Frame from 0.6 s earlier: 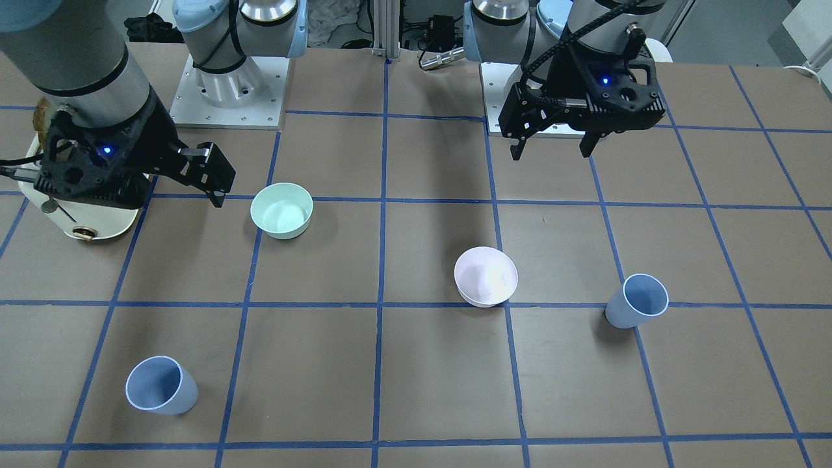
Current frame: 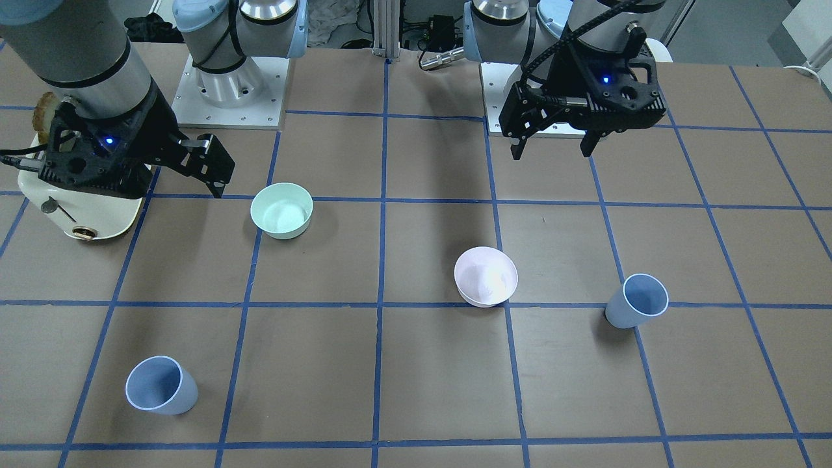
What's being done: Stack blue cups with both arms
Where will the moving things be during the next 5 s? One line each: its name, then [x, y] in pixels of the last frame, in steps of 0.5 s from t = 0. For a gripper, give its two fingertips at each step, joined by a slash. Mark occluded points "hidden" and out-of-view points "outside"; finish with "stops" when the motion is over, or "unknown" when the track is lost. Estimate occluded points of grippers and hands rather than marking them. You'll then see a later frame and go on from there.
blue cup: [637, 300] [637, 300] [637, 300] [637, 300] [637, 300] [603, 305] [524, 314] [463, 285] [408, 240] hidden [377, 214]
blue cup: [161, 386] [161, 386] [161, 386] [161, 386] [161, 386] [161, 386] [161, 386] [161, 384] [161, 382] [165, 372] [204, 321]
robot's left gripper: [580, 154]/[517, 156] [595, 180]/[533, 183] [654, 265]/[598, 265] [649, 292]/[600, 293] [636, 293]/[606, 295] [615, 318]/[613, 318] [537, 320]/[534, 320] [394, 263]/[391, 263] [371, 219]/[367, 219] [392, 225]/[361, 228] [512, 181]/[452, 190]
robot's right gripper: [217, 192]/[150, 184] [214, 192]/[147, 184] [212, 194]/[145, 185] [201, 202]/[135, 192] [180, 275]/[113, 267] [158, 339]/[94, 336] [154, 365]/[93, 361] [158, 381]/[99, 377] [155, 381]/[119, 379] [137, 378]/[134, 378] [164, 328]/[161, 328]

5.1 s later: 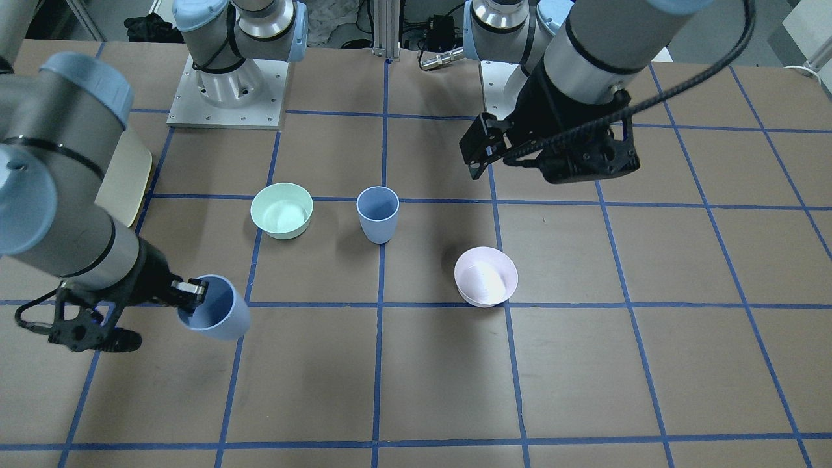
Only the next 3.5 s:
blue cup: [214, 307] [280, 253] [346, 200] [370, 187] [376, 191] stops
robot's left gripper: [537, 167]/[475, 174] [562, 165]/[501, 170] [567, 177]/[505, 177] stops
robot's right gripper: [194, 304]/[191, 303] [280, 224]/[277, 224] [329, 180]/[326, 180] [346, 173]/[343, 173] [349, 180]/[346, 179] [350, 186]/[346, 185] [358, 192]/[328, 183] [302, 230]/[246, 219]

